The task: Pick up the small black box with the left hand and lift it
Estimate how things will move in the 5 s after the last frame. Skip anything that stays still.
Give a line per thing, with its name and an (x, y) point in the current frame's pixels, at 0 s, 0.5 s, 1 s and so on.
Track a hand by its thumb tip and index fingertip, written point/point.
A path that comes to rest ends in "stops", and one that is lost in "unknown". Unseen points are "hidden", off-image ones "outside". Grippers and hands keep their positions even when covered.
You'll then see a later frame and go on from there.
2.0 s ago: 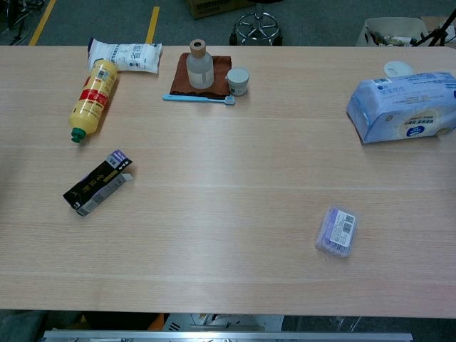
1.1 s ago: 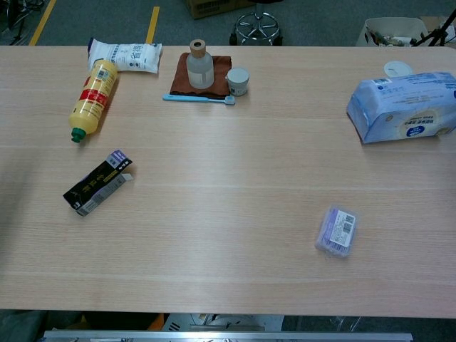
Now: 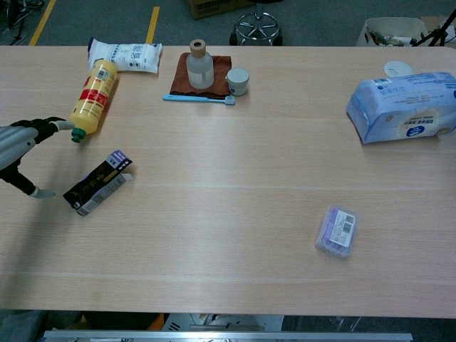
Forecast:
small black box: (98, 183) (98, 183) (99, 182) (101, 180) (103, 177) stops
left robot hand: (55, 193)/(74, 125) (72, 199)/(94, 135) (83, 207)/(104, 144) (83, 205)/(103, 144) (77, 195)/(95, 134) (72, 185)/(89, 125) (72, 186)/(92, 128) (68, 190)/(88, 145) (66, 189)/(79, 157) (68, 188)/(81, 160) (70, 187)/(82, 161)

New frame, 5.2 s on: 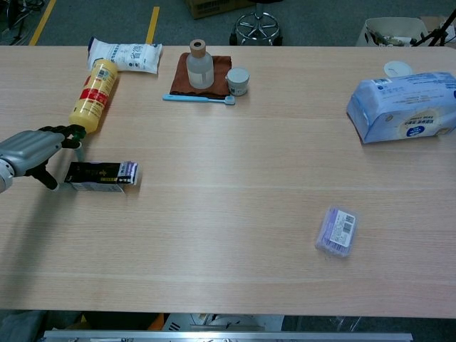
small black box: (101, 176) (102, 175) (82, 167) (54, 151) (31, 132) (20, 115) (15, 109) (14, 108) (13, 112) (19, 128) (30, 160)
left robot hand: (71, 186)/(82, 161) (71, 185)/(81, 160) (48, 169)/(62, 147) (22, 149)/(39, 130) (4, 129)/(20, 111) (0, 112)/(7, 93) (0, 105)/(0, 86) outside outside outside outside

